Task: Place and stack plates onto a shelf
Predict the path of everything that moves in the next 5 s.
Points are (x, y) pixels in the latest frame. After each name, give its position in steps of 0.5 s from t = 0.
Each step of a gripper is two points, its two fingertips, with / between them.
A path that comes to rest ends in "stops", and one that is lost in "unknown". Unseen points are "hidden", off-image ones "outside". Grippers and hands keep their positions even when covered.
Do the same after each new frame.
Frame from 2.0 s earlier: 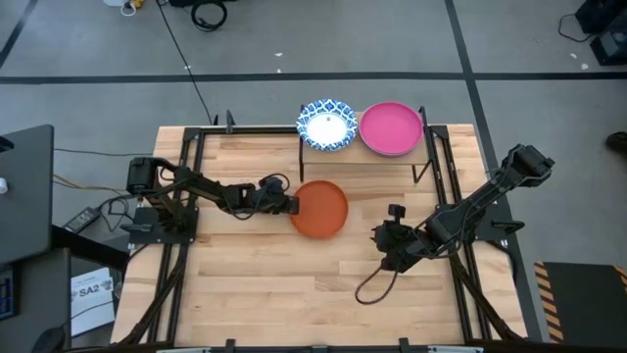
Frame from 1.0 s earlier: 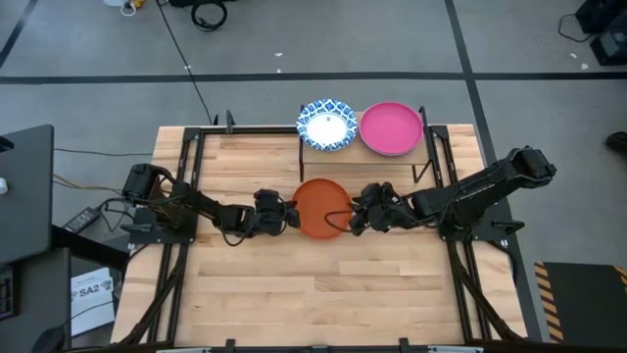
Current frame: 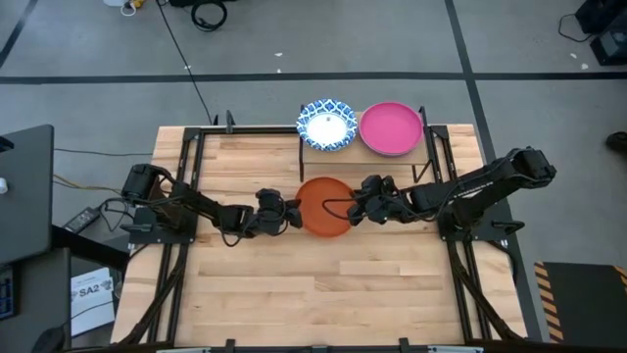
orange plate: (325, 207) (326, 208) (326, 210) (328, 211) (333, 210) (340, 209) (347, 206) (360, 188) (377, 152) (389, 130) (396, 120)
robot's left gripper: (300, 200)/(301, 200) (302, 203)/(303, 204) (304, 203)/(305, 203) (307, 202)/(311, 205) (312, 202)/(315, 206) (313, 204)/(316, 208) (314, 206)/(317, 210) (317, 216)/(319, 221) stops
robot's right gripper: (350, 195)/(351, 193) (350, 193)/(350, 192) (350, 192)/(351, 192) (349, 190)/(349, 190) (353, 187)/(354, 186) (357, 187)/(357, 187) (370, 185)/(370, 184) (383, 172)/(383, 172) (405, 141)/(405, 141) (423, 122)/(424, 122) (428, 116)/(428, 116)

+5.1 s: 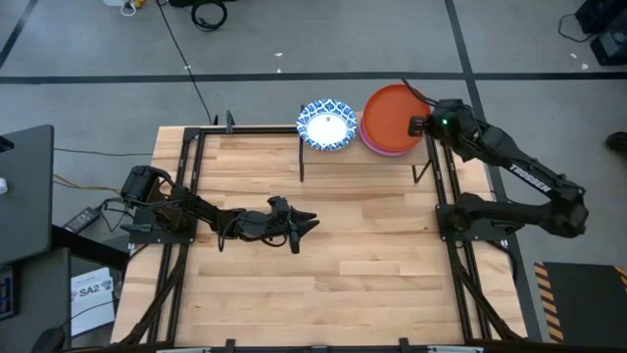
robot's left gripper: (317, 216)/(319, 221) (317, 216)/(319, 222) (317, 216)/(319, 222) (317, 216)/(319, 222) (318, 213)/(320, 219) (318, 208)/(319, 215) (296, 198)/(297, 201) (251, 193)/(251, 195) (244, 201)/(244, 204) (232, 193)/(233, 196) (235, 196)/(235, 199)
robot's right gripper: (427, 116)/(428, 116) (423, 118)/(425, 118) (420, 117)/(426, 118) (414, 120)/(424, 121) (391, 141)/(397, 139) (371, 171)/(373, 168) (369, 187)/(371, 182) stops

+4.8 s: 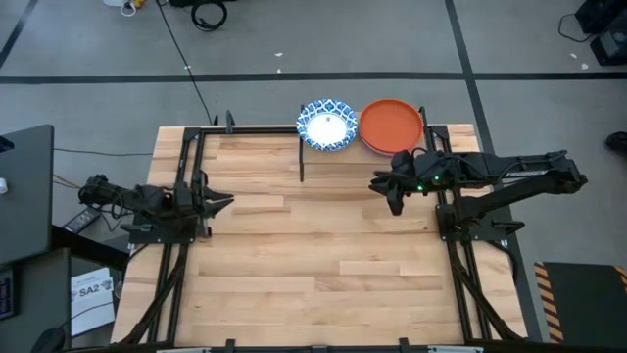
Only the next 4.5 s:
robot's left gripper: (233, 196)/(234, 198) (235, 197)/(235, 199) (235, 197)/(235, 199) (236, 192)/(236, 194) (241, 186)/(241, 188) stops
robot's right gripper: (369, 187)/(371, 183) (389, 185)/(389, 180) (393, 200)/(393, 194) (387, 203)/(387, 197) (388, 197)/(387, 191) (397, 192)/(397, 186) (392, 191)/(392, 186) stops

